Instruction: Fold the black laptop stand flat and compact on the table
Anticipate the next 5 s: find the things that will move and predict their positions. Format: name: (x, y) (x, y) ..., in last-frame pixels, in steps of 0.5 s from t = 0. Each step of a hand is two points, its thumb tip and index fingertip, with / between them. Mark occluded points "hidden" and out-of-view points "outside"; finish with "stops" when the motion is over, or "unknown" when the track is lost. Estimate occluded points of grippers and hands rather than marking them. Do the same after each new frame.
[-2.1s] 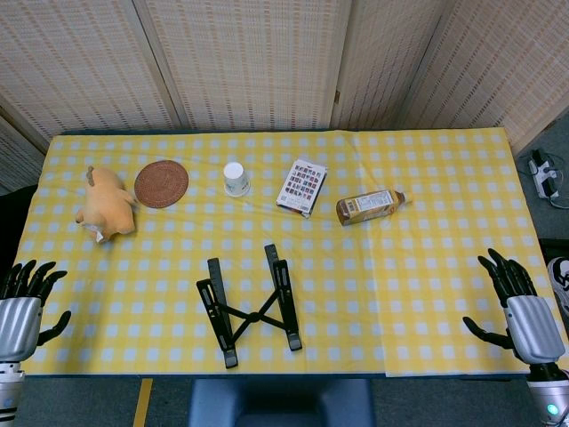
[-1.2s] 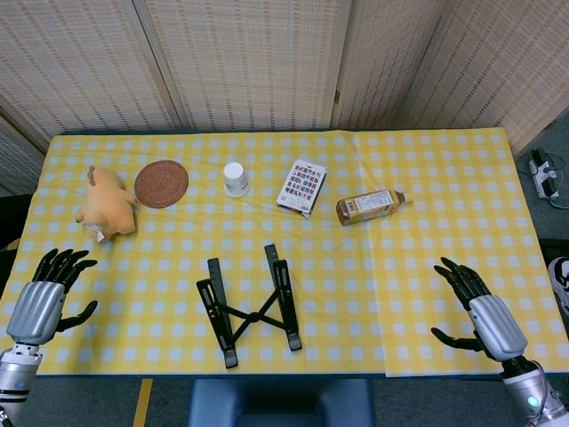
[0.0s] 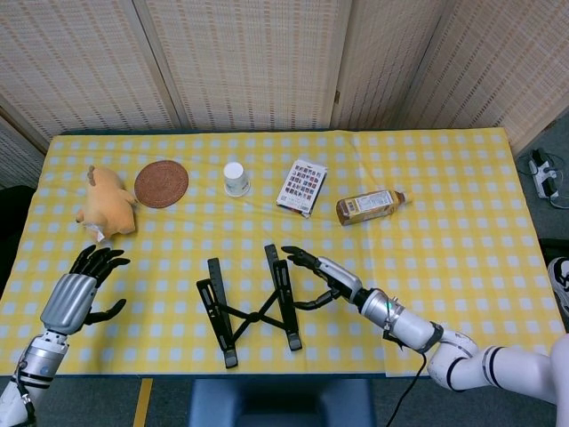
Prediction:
left robot hand: (125, 300)/(130, 261) (130, 301)/(136, 261) (146, 314)/(153, 272) (174, 338)/(189, 294) (200, 344)/(215, 296) (213, 346)/(228, 297) (211, 336)/(222, 291) (208, 325)/(218, 281) (198, 328)/(208, 285) (189, 325)/(197, 282) (186, 321)/(194, 278)
right robot hand: (293, 304)/(285, 256) (273, 302)/(260, 271) (279, 320)/(261, 293) (290, 339)/(265, 306) (292, 344)/(266, 311) (292, 349)/(265, 315) (295, 359)/(267, 323) (296, 368)/(268, 332) (295, 368)/(268, 335) (292, 361)/(269, 333) (292, 350)/(275, 333)

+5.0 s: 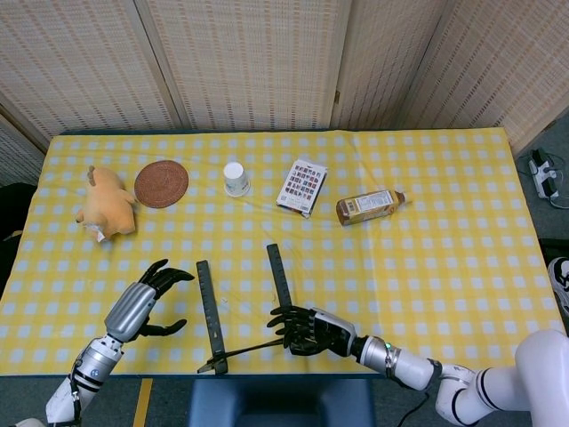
left robot hand: (186, 321)/(194, 278) (186, 319)/(194, 276) (181, 317)/(189, 273) (180, 347)/(196, 299) (195, 359)/(213, 304) (204, 352)/(220, 298) (199, 316)/(209, 266) (180, 292)/(194, 245) (183, 289)/(205, 244) (196, 287)/(220, 244) (204, 285)/(227, 242)
right robot hand: (292, 350)/(276, 333) (296, 346)/(280, 330) (297, 344)/(278, 322) (299, 345)/(277, 313) (309, 337)/(287, 302) (320, 332)/(297, 295) (328, 327)/(307, 286) (332, 332)/(313, 279) (336, 336)/(308, 285) (332, 329)/(298, 288) (320, 320)/(286, 285)

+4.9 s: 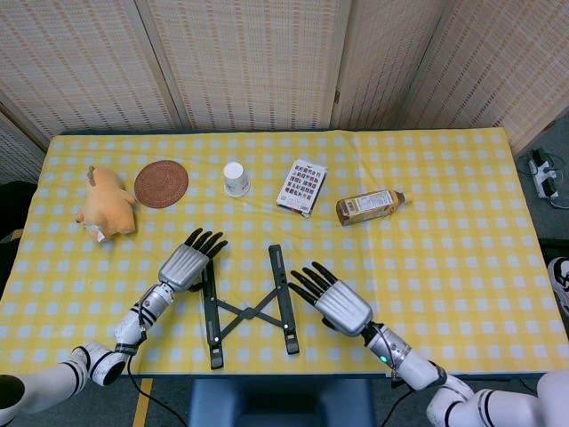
left robot hand: (204, 285)/(228, 242) (205, 284)/(225, 240) (205, 284)/(224, 240) (205, 283)/(225, 239) (208, 283)/(226, 239) (215, 284)/(232, 242) (219, 287)/(237, 244) (210, 286)/(226, 237) (193, 277)/(206, 227) (182, 273)/(191, 221) (175, 272)/(182, 219)
right robot hand: (323, 320)/(288, 285) (304, 319)/(270, 286) (297, 321)/(262, 289) (290, 321)/(255, 290) (282, 322)/(248, 291) (275, 321)/(241, 291) (269, 324)/(234, 293) (269, 326)/(232, 301) (266, 330)/(230, 312) (262, 334)/(224, 321) (264, 339)/(217, 324)

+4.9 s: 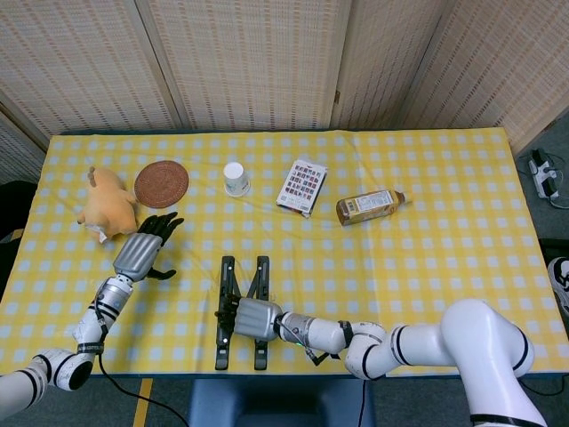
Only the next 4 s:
black folding laptop stand: (243, 311) (237, 313) (233, 314) (229, 313) (236, 312) (242, 309) stops
left robot hand: (176, 272)/(183, 220) (173, 271)/(180, 219) (170, 271)/(176, 219) (169, 272)/(175, 220) (170, 273)/(177, 221) (172, 273)/(180, 222) (170, 270)/(178, 216) (137, 262)/(137, 207) (95, 288)/(85, 233)
right robot hand: (265, 340)/(219, 324) (260, 337)/(212, 324) (253, 335)/(203, 322) (248, 334)/(199, 323) (248, 333)/(206, 321) (249, 329)/(212, 315) (252, 320)/(211, 300) (343, 282)/(312, 237) (421, 296)/(418, 238)

